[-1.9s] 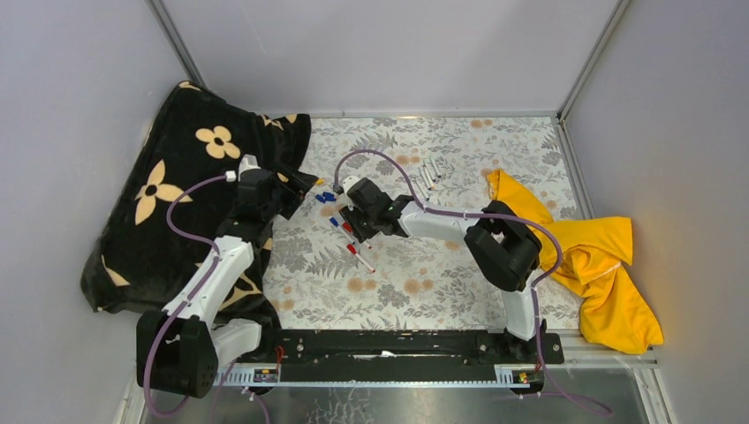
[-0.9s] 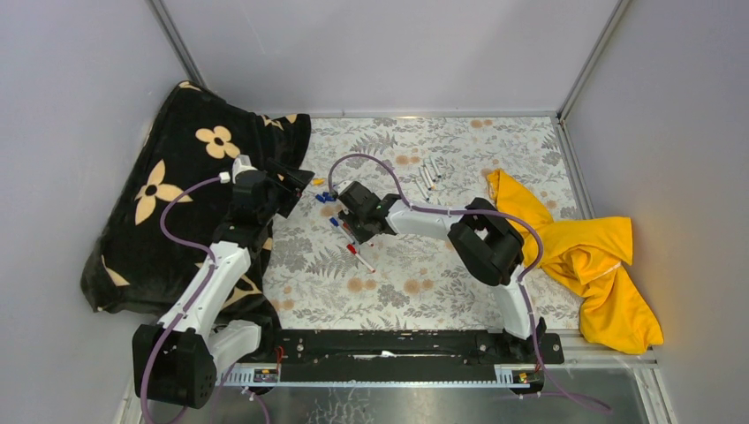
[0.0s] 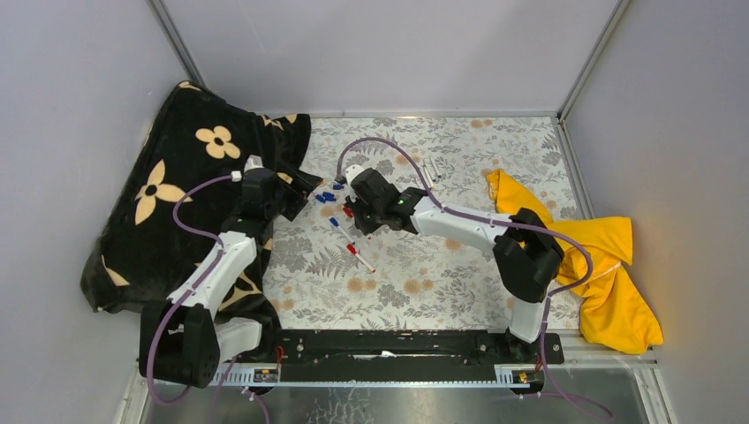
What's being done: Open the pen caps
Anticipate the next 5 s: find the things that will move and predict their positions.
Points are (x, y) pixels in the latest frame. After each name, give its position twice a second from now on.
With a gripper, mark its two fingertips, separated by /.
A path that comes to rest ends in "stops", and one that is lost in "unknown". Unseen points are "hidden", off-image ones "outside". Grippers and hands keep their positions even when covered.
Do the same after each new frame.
white pen with red tip: (360, 226) (354, 215) (348, 209) (346, 208) (346, 208) (347, 207) (351, 207) (353, 205) (357, 203) (355, 203) (320, 182)
red pen cap: (348, 212) (342, 201) (336, 195) (335, 194) (335, 194) (336, 193) (341, 194) (344, 192) (346, 189) (343, 190) (306, 172)
robot's left gripper: (308, 199)/(321, 179) (325, 198)/(338, 182) (332, 193)/(342, 181) (335, 188)/(343, 178) (339, 185)/(342, 182) (340, 185)/(341, 183) (345, 186)/(346, 185) (346, 184)/(348, 183) (345, 181)/(346, 179) (342, 183)/(343, 181) (303, 166)/(304, 164)
robot's right gripper: (358, 224)/(358, 224) (349, 212)/(349, 212) (345, 208)/(345, 208) (343, 203)/(343, 203) (343, 202)/(343, 202) (343, 202)/(345, 201) (345, 203)/(348, 201) (344, 198)/(345, 198) (347, 196)/(348, 195) (349, 199)/(350, 198) (372, 218)/(372, 218)

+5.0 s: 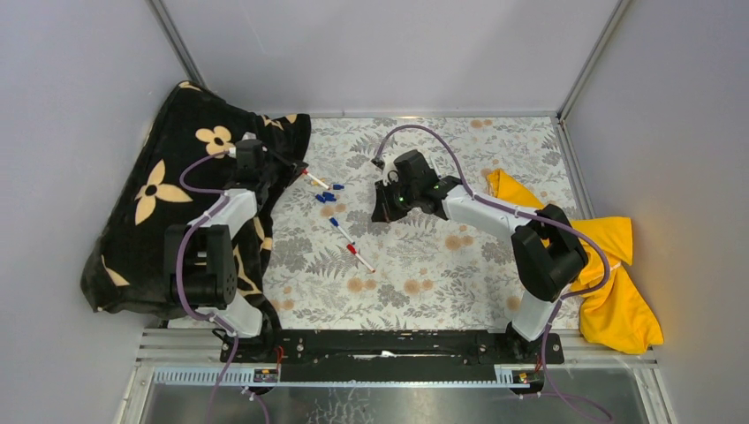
white pen with red tip: (317, 180) (333, 186) (354, 193) (359, 194) (356, 196) (357, 197) (362, 200) (366, 203) (382, 214) (393, 206) (405, 198)
red pen cap: (303, 171) (322, 176) (345, 180) (350, 180) (348, 183) (349, 183) (353, 185) (357, 189) (318, 177) (315, 181) (318, 197)
robot's left gripper: (303, 166)/(304, 164) (324, 170)/(325, 168) (348, 174)/(350, 173) (352, 175)/(353, 174) (349, 179)/(351, 178) (351, 179)/(353, 177) (357, 179)/(359, 178) (356, 181)/(358, 180) (312, 170)/(313, 168) (315, 177)/(316, 176) (315, 194)/(317, 192)
robot's right gripper: (373, 219)/(373, 219) (359, 206)/(367, 202) (352, 203)/(359, 200) (349, 199)/(357, 195) (351, 200)/(358, 196) (351, 199)/(358, 195) (352, 198)/(352, 198) (357, 202)/(357, 202) (370, 217)/(370, 217) (383, 202)/(383, 202) (400, 197)/(400, 197)

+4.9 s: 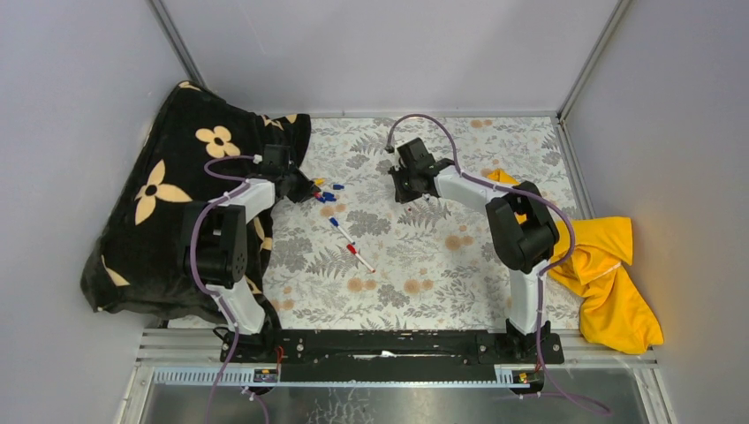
white pen with red tip: (404, 198) (411, 196) (416, 195) (420, 193) hidden (421, 192) (421, 192) (421, 192) (421, 192) (421, 192) hidden
white pen with red tip: (364, 261) (364, 261) (364, 261) (364, 261) (364, 261) (364, 261) (364, 261) (364, 261) (368, 261) (364, 249) (354, 228)
red pen cap: (351, 248) (351, 248) (351, 248) (351, 248) (351, 248) (351, 248) (351, 248) hidden hidden (350, 231) (342, 215)
robot's left gripper: (315, 192)/(317, 190) (313, 200)/(318, 194) (312, 199)/(318, 192) (314, 193)/(321, 185) (311, 199)/(322, 187) (299, 201)/(317, 182) (297, 208)/(315, 189) (293, 210)/(312, 189) (293, 212)/(311, 191) (306, 216)/(323, 197) (327, 215)/(342, 199)
robot's right gripper: (398, 198)/(398, 198) (405, 192)/(405, 192) (411, 192)/(414, 190) (412, 186)/(418, 183) (396, 180)/(404, 175) (370, 244)/(379, 236) (359, 264)/(368, 256) (358, 261)/(366, 254) (363, 258)/(363, 258) (359, 247)/(359, 247) (349, 221)/(349, 221)

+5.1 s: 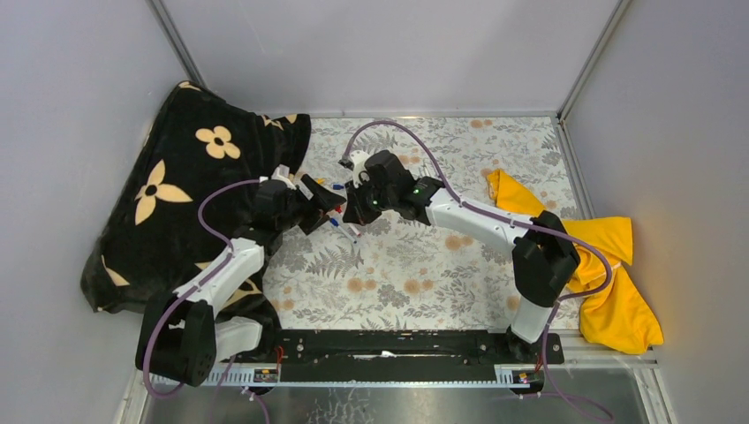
white pen with red tip: (351, 224) (351, 222) (353, 220) (355, 219) (358, 219) (361, 216) (363, 213) (367, 211) (382, 230) (390, 240) (379, 221)
red pen cap: (339, 211) (339, 209) (342, 206) (345, 205) (347, 205) (350, 203) (353, 199) (353, 200) (367, 220) (374, 231) (364, 210)
robot's left gripper: (330, 216)/(346, 199) (342, 203)/(347, 197) (344, 203)/(348, 197) (346, 200)/(347, 198) (349, 200)/(350, 198) (351, 197)/(353, 195) (349, 194)/(351, 192) (347, 192)/(349, 189) (315, 180)/(316, 179) (299, 180)/(303, 171) (332, 197)/(341, 178)
robot's right gripper: (345, 219)/(345, 219) (346, 218)/(346, 218) (349, 212)/(349, 212) (349, 212)/(349, 212) (348, 213)/(352, 211) (350, 210)/(350, 210) (355, 209)/(355, 209) (357, 204)/(357, 204) (371, 223)/(371, 223) (382, 236)/(382, 236) (369, 212)/(369, 212)

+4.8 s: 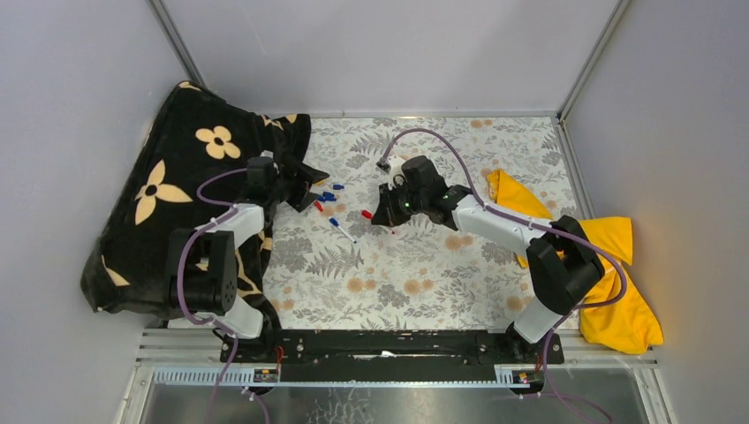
white pen with red tip: (382, 225) (375, 215) (371, 208) (371, 207) (372, 205) (372, 205) (374, 206) (380, 212) (401, 233) (408, 217) (411, 200)
red pen cap: (366, 214) (359, 204) (356, 198) (358, 196) (359, 194) (357, 195) (355, 198) (355, 200) hidden hidden (314, 208)
robot's left gripper: (318, 193)/(328, 174) (345, 198)/(353, 181) (357, 200)/(363, 185) (361, 195)/(363, 189) (360, 189)/(360, 188) (353, 187)/(353, 186) (353, 189)/(353, 188) (334, 177)/(334, 176) (312, 158)/(313, 156) (310, 186)/(311, 184) (314, 215)/(318, 210)
robot's right gripper: (374, 221)/(374, 221) (366, 210)/(366, 210) (362, 203)/(362, 203) (361, 201)/(361, 201) (361, 198)/(361, 198) (360, 198)/(360, 198) (361, 201)/(361, 201) (377, 224)/(377, 224) (393, 246)/(393, 246) (397, 211)/(397, 211) (407, 200)/(407, 200)

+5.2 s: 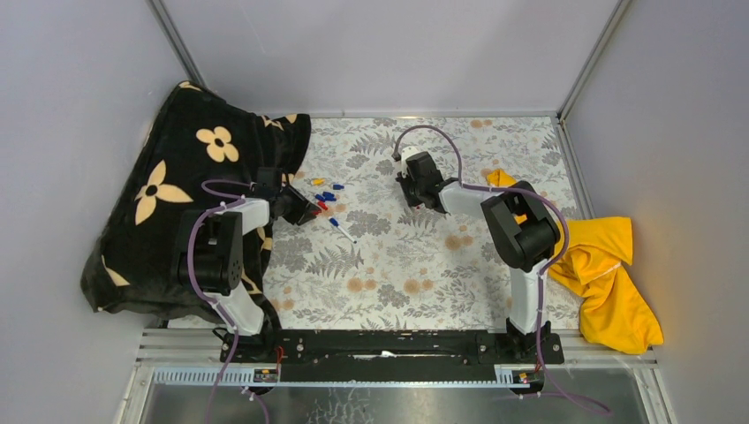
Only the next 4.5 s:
robot's left gripper: (315, 214)/(319, 209) (314, 206)/(319, 198) (310, 212)/(320, 198) (301, 222)/(313, 203) (291, 222)/(301, 202) (287, 225)/(297, 204) (295, 225)/(306, 204) (328, 217)/(340, 202) (339, 214)/(349, 201) (343, 205)/(346, 201)
robot's right gripper: (408, 196)/(409, 196) (408, 195)/(417, 190) (378, 205)/(388, 197) (342, 227)/(351, 219) (339, 234)/(349, 227) (345, 229)/(345, 229) (352, 236)/(352, 236) (348, 227)/(348, 227) (347, 221)/(347, 221) (348, 218)/(348, 218)

